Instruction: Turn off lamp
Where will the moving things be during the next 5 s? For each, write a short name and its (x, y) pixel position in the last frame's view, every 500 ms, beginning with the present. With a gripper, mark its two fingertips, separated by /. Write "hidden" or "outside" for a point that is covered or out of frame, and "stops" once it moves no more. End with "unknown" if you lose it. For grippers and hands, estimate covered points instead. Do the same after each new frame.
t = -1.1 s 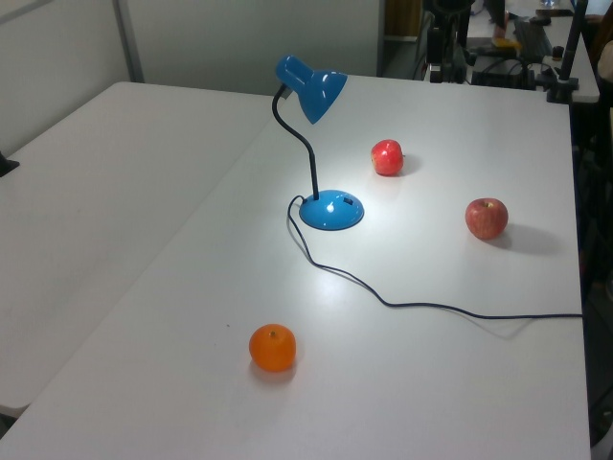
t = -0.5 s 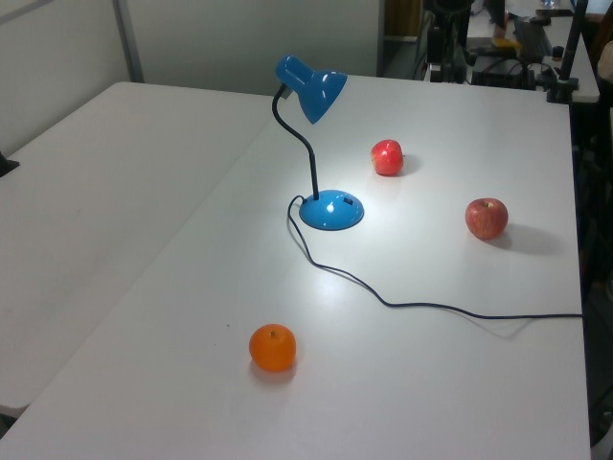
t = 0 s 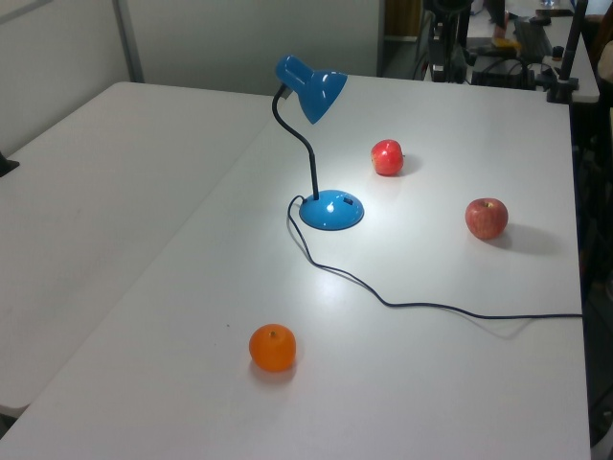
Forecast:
robot gripper: (438, 80)/(438, 78) (439, 81)/(439, 78) (423, 108)/(423, 105) (396, 156)/(396, 152) (367, 186)/(368, 182) (354, 199)/(355, 196) (352, 206)/(353, 202) (357, 209)/(358, 205) (371, 206)/(372, 202) (402, 174)/(403, 171) (429, 116)/(430, 113)

